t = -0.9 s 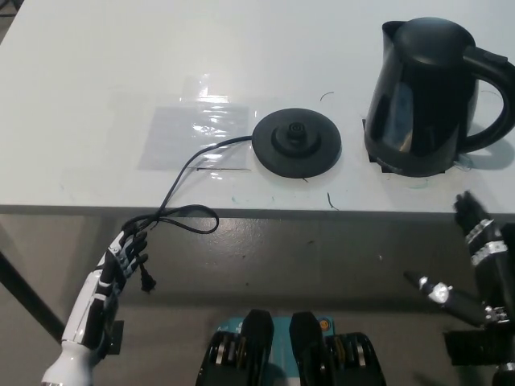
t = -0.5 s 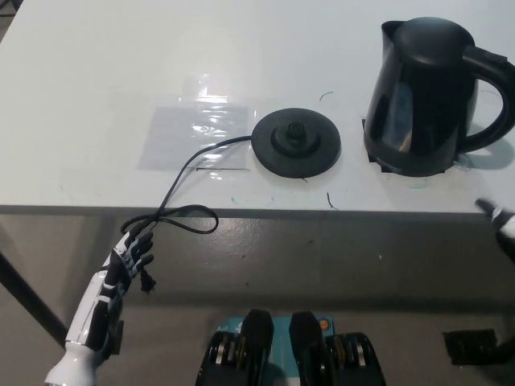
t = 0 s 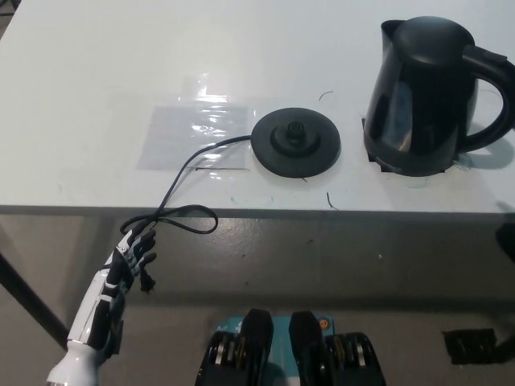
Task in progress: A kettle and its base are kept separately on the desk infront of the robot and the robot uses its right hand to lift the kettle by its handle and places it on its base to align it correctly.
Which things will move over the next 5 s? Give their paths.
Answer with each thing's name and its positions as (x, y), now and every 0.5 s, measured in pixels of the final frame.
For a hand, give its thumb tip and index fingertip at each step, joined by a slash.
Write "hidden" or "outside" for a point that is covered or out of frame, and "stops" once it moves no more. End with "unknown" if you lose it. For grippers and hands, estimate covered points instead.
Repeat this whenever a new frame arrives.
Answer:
black electric kettle: (432, 98) (435, 96) (435, 96) (435, 97) (439, 97) (440, 95) (435, 66) (413, 35) (370, 22) (323, 31) (310, 48)
right black robot hand: outside (488, 95)/(513, 44) (469, 112)/(512, 55) (466, 114)/(504, 59) (484, 92)/(497, 66) (491, 79)/(495, 64) (494, 50)/(496, 32) (477, 17)/(480, 6) (431, 0)/(434, 0) (376, 4)/(376, 0) (358, 23)/(359, 3)

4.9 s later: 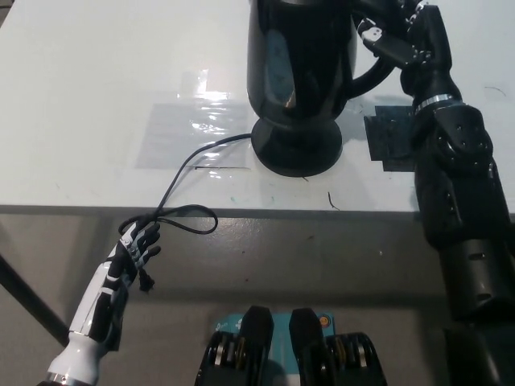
black electric kettle: (311, 45) (309, 60) (310, 76) (315, 87) (310, 88) (302, 89) (299, 89) (296, 90) (295, 88) (304, 90) (308, 91)
right black robot hand: (359, 19)/(360, 0) (356, 37)/(358, 16) (356, 55)/(359, 32) (360, 67)/(364, 44) (355, 68)/(359, 45) (345, 67)/(355, 34) (341, 64)/(363, 11) (337, 68)/(358, 12) (334, 68)/(356, 7) (383, 46)/(409, 2) (439, 55)/(475, 0)

